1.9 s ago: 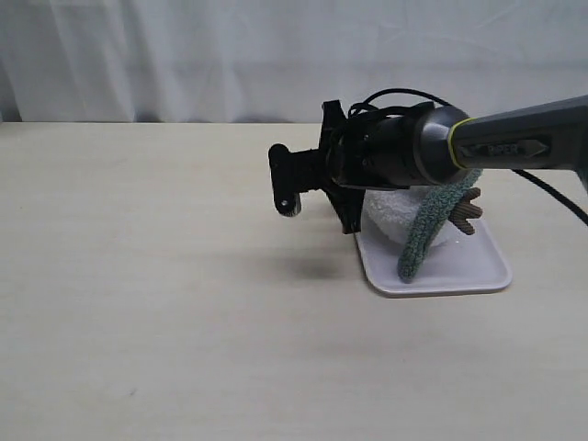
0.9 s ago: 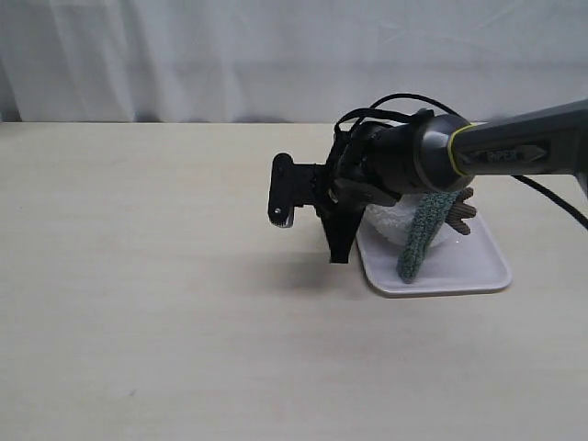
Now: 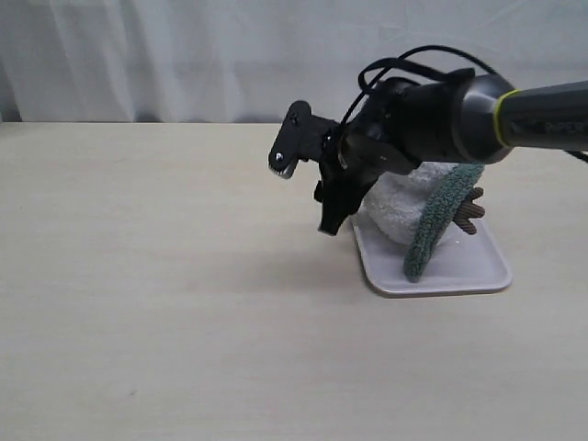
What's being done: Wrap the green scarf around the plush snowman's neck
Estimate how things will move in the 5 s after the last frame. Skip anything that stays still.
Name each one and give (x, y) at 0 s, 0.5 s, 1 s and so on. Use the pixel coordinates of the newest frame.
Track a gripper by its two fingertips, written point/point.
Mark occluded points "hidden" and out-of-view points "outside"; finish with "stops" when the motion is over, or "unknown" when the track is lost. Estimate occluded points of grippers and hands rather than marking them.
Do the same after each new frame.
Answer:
robot's right gripper: (328, 200)/(342, 163) (382, 89)/(418, 68) (471, 135)/(500, 143) (475, 148)/(486, 151) (472, 164)/(474, 164) (462, 139)/(480, 141) (470, 71)/(498, 73) (421, 105)/(482, 91) (406, 147)/(457, 137) (400, 154)/(439, 134) (427, 162)/(444, 143)

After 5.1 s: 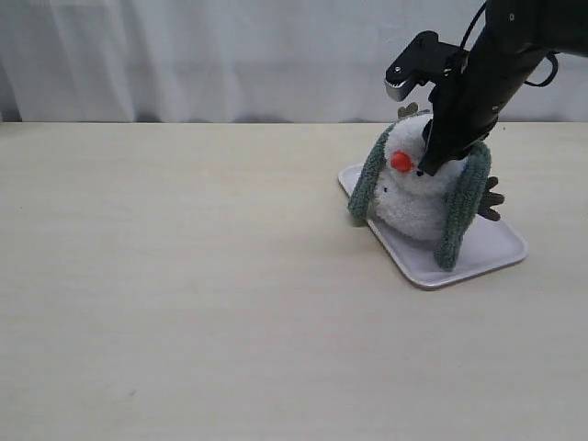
green scarf: (426, 185) (435, 178) (441, 173) (442, 172) (442, 172) (439, 170) (433, 164) (431, 175) stops
white plush snowman: (426, 177) (436, 175) (441, 166) stops
robot's right gripper: (429, 163)/(444, 142) (445, 163)/(453, 139) (448, 156)/(468, 114) (529, 129)/(582, 123) (480, 215)/(524, 218) (468, 225)/(472, 226) (450, 179)/(453, 179) (433, 228)/(435, 229) (413, 226)/(433, 231) (416, 229)/(458, 240) (450, 179)/(494, 188)

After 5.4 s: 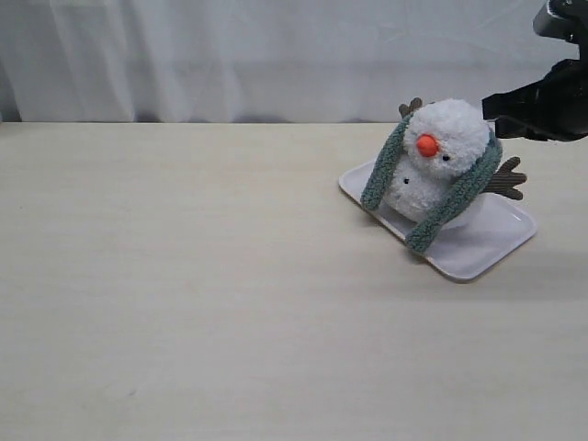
green scarf: (435, 178) (435, 178) (435, 178) (435, 178) (435, 178) (435, 178) (435, 178) (435, 178) (431, 177) (415, 173) (409, 172)
white plush snowman: (443, 164) (443, 164) (443, 164) (443, 164) (443, 164) (443, 164) (443, 164) (443, 164) (439, 162) (422, 157) (416, 155)
white rectangular tray: (437, 213) (437, 213) (437, 213) (437, 213) (437, 213) (437, 213) (437, 213) (437, 213) (434, 212) (418, 207) (412, 205)
robot's right gripper: (497, 131)/(500, 131) (486, 170)/(490, 171) (470, 123)/(473, 123) (397, 177)/(399, 175) (349, 197)/(351, 195) (367, 136)/(370, 134) (491, 89)/(494, 89) outside (554, 254)/(557, 255) (526, 222)/(528, 223) (494, 191)/(496, 192)

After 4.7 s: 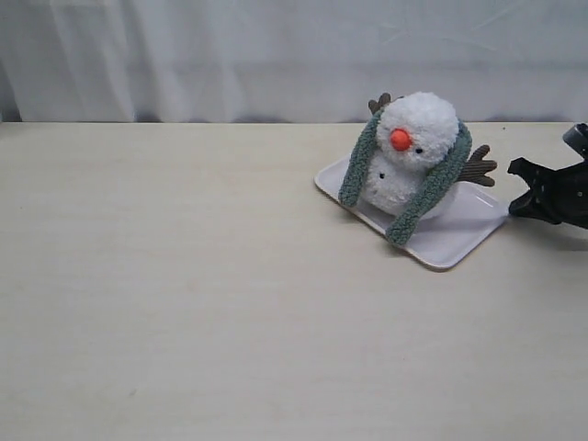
green scarf: (409, 172) (409, 172) (409, 172) (396, 175) (342, 191) (326, 197) (322, 198) (322, 198) (322, 198) (323, 198) (340, 195)
white plush snowman: (415, 155) (416, 155) (416, 155) (404, 160) (350, 179) (334, 184) (331, 186) (331, 186) (331, 186) (331, 186) (346, 182)
white rectangular tray: (412, 205) (412, 205) (412, 205) (401, 209) (356, 228) (342, 235) (339, 236) (339, 236) (339, 236) (339, 236) (352, 232)
robot's right gripper: (510, 211)/(513, 213) (472, 167)/(473, 168) (533, 111)/(535, 112) (450, 178)/(452, 178) (389, 194)/(391, 194) (400, 177)/(402, 177) (431, 185)/(433, 185) (438, 246)/(441, 246) (425, 255)/(428, 255) (408, 254)/(410, 254) (422, 257)/(425, 257)

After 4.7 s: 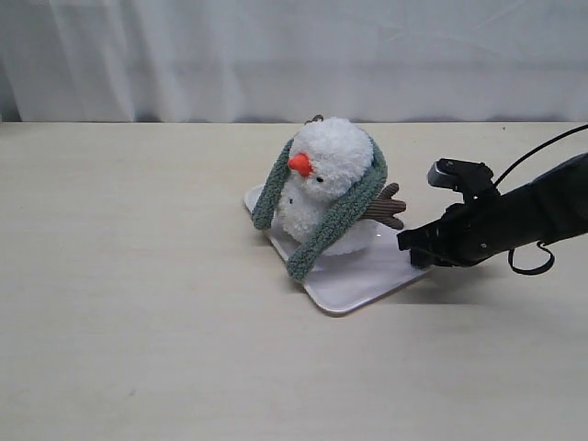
green scarf: (323, 198) (351, 193) (358, 187) (356, 185) (356, 186) (356, 186) (356, 186) (359, 186) (365, 182) stops
white plush snowman: (331, 186) (356, 180) (361, 174) (360, 171) (361, 172) (361, 172) (361, 172) (363, 172) (369, 169) stops
white rectangular tray: (340, 237) (360, 229) (363, 223) (359, 220) (359, 220) (359, 220) (359, 220) (361, 220) (364, 217) stops
robot's right gripper: (411, 259)/(414, 259) (447, 240)/(450, 240) (424, 209)/(427, 209) (437, 223)/(439, 223) (445, 265)/(448, 265) (406, 274)/(408, 274) (368, 289)/(370, 289) (376, 294)/(378, 293) (396, 286)/(399, 285) (404, 253)/(407, 252) (380, 188)/(434, 177)

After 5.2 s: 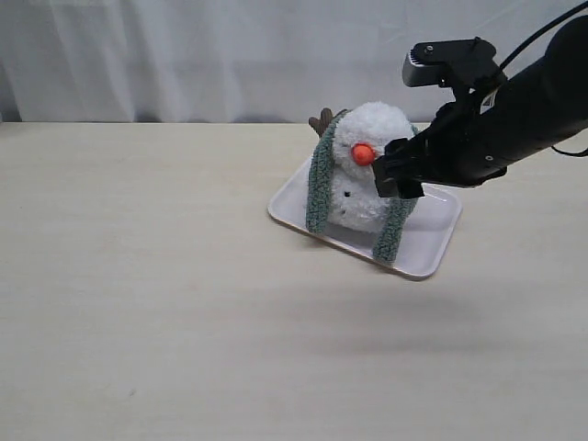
robot's right gripper: (379, 188)/(436, 177) (300, 212)/(346, 194) (282, 225)/(325, 211) (291, 220)/(335, 209) (304, 224)/(312, 221) (324, 236)/(327, 235) (348, 246)/(351, 244) (357, 271)/(360, 269) (301, 171)/(305, 169) (288, 121)/(318, 115) (305, 165)/(311, 162)

